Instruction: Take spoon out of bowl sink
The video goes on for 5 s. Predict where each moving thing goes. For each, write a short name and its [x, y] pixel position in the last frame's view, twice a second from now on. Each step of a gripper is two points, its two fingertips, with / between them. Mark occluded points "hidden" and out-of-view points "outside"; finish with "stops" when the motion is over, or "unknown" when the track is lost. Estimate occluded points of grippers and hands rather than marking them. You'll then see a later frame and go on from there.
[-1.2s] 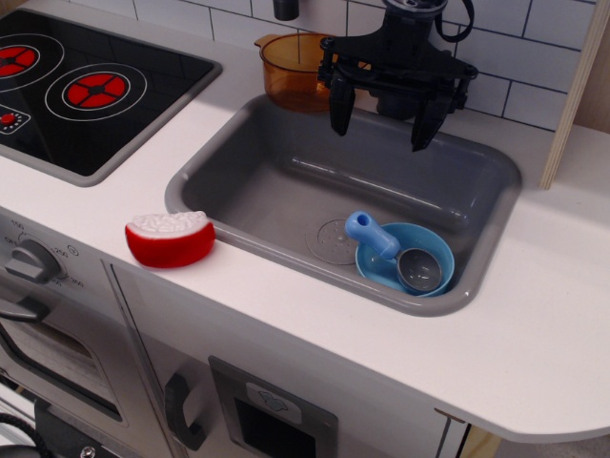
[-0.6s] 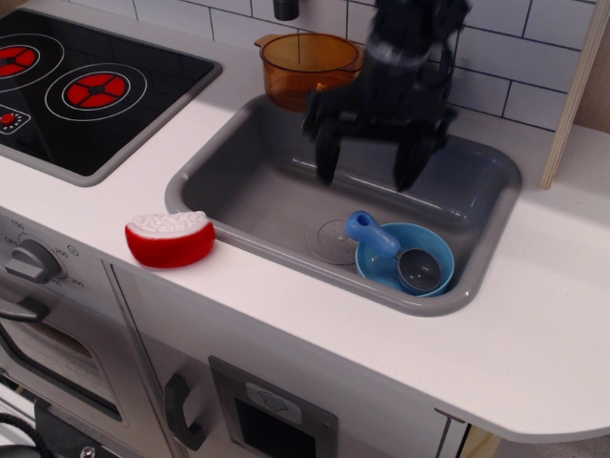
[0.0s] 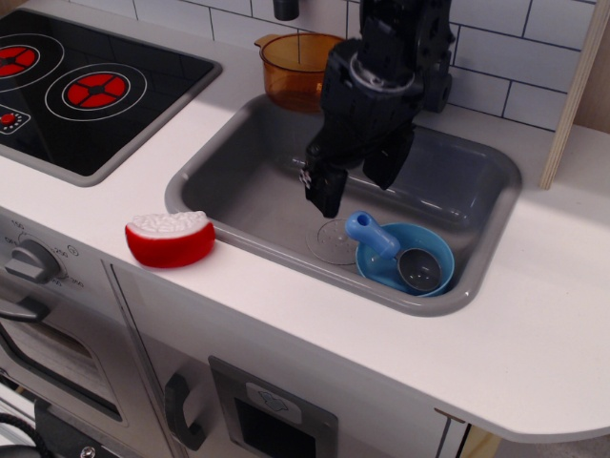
grey spoon with blue handle: [395, 252] [395, 252] [395, 251] [396, 250] [390, 238] [380, 202] [373, 186] [355, 195] [340, 209] stops
black robot gripper: [330, 217]/[382, 188] [342, 234]/[385, 198] [345, 246]/[380, 212] [354, 248]/[376, 224] [348, 235]/[369, 211] [337, 201]/[355, 178] [331, 193]/[344, 169] [315, 206]/[325, 181] [301, 223]/[312, 196] [288, 225]/[305, 185] [287, 189]/[309, 139]

